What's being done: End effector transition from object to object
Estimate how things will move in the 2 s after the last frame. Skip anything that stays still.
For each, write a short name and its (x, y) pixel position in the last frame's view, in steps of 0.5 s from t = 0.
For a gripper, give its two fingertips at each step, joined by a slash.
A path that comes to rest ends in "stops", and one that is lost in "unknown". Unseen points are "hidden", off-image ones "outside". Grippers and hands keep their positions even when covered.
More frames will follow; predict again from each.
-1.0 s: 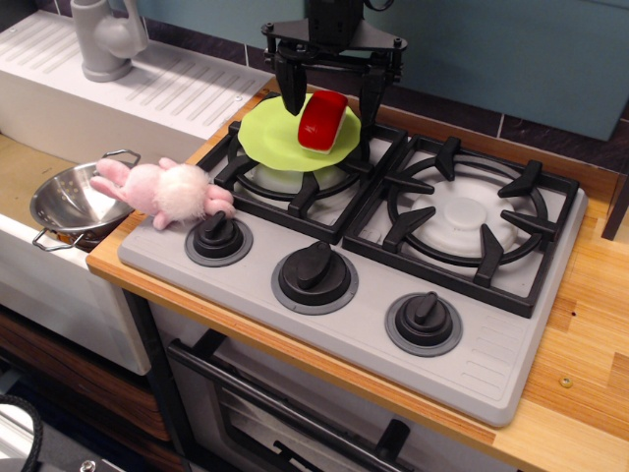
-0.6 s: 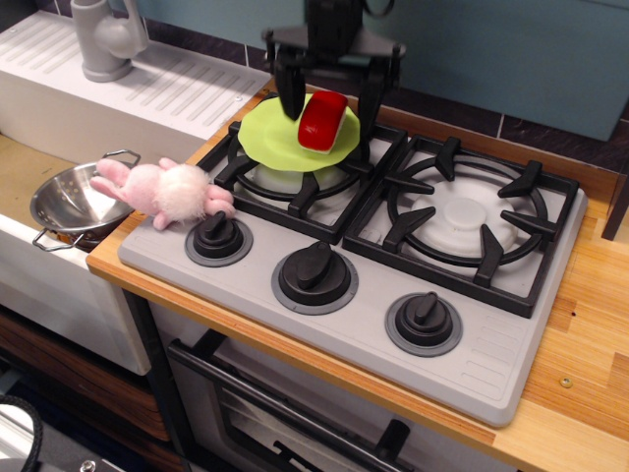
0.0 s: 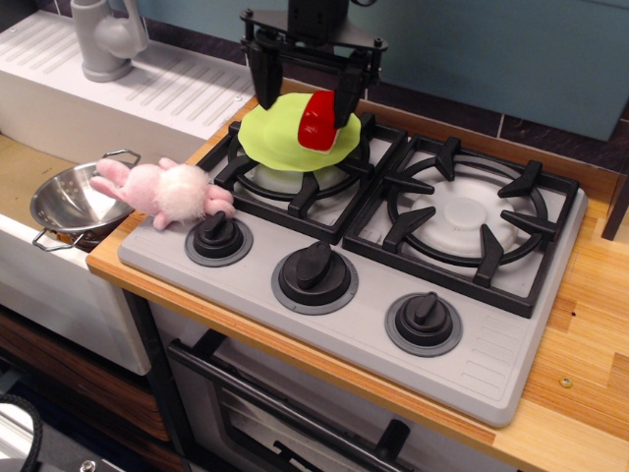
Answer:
pink plush bunny: (165, 192) (165, 192) (165, 192) (164, 193) (150, 196)
black robot gripper: (267, 109)/(340, 128) (222, 72)/(295, 94) (158, 99)/(225, 123) (143, 159)/(209, 181) (126, 192)/(195, 211)

